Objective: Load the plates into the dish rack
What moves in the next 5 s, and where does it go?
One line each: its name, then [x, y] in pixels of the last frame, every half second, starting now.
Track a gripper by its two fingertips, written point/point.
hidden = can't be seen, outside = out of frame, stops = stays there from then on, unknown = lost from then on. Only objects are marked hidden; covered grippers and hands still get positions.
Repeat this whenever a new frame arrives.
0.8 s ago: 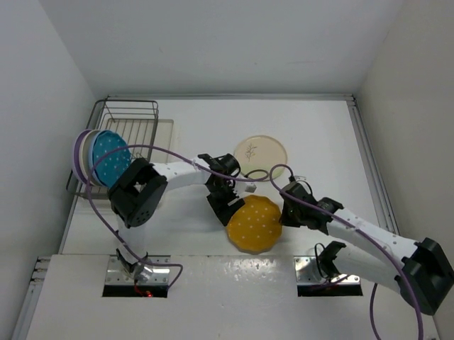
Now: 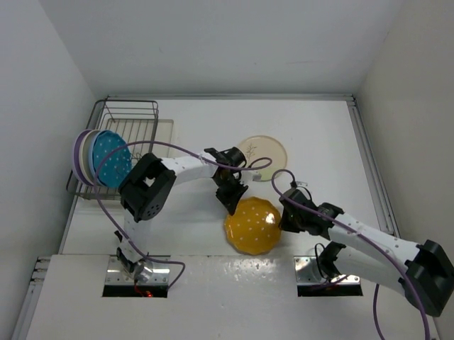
yellow polka-dot plate: [253, 225] [193, 148] hidden hidden hidden [123, 156] [121, 160] stops
cream and green plate with twig motif: [260, 158] [260, 158] [260, 158] [260, 158] [260, 158] [260, 158] [260, 158] [259, 158] [254, 166] [244, 186] [233, 195]
robot's left gripper: [233, 213]/[233, 213] [183, 138]/[183, 138] [99, 117]/[99, 117] [96, 132]/[96, 132] [103, 140]/[103, 140] [113, 152]/[114, 153] [93, 128]/[111, 136] [147, 128]/[165, 140] [177, 157]/[190, 169] [207, 183]/[217, 191] [215, 187]/[215, 187]
robot's right gripper: [279, 224]/[283, 225] [257, 208]/[279, 208] [256, 211]/[278, 210] [260, 213]/[282, 213] [261, 213]/[283, 214] [261, 213]/[284, 213] [268, 191]/[292, 198] [278, 159]/[296, 168] [285, 163]/[286, 164] [269, 194]/[269, 195] [265, 201]/[266, 201]

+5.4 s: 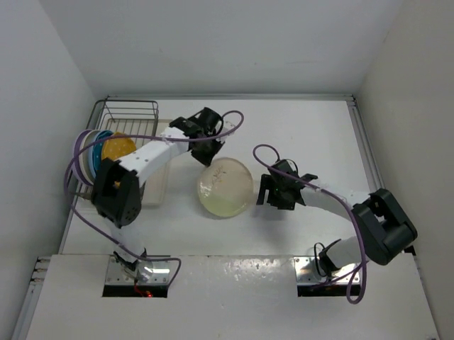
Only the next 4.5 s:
cream and green plate with twig motif: [226, 187] [192, 165] [165, 145] [139, 134] [119, 144] [121, 155] [126, 161] stops
robot's left gripper: [209, 165]/[209, 165] [184, 146]/[184, 146] [164, 122]/[164, 122] [120, 96]/[120, 96] [102, 119]/[102, 119] [108, 132]/[108, 132] [116, 142]/[116, 142] [106, 134]/[118, 140] [155, 165]/[164, 176] [171, 194]/[177, 205]
robot's right gripper: [258, 203]/[278, 206] [259, 196]/[280, 200] [264, 197]/[285, 201] [269, 202]/[290, 207] [270, 204]/[290, 209] [272, 207]/[292, 212] [272, 206]/[292, 211] [274, 207]/[295, 212] [279, 209]/[303, 215] [291, 210]/[317, 217]

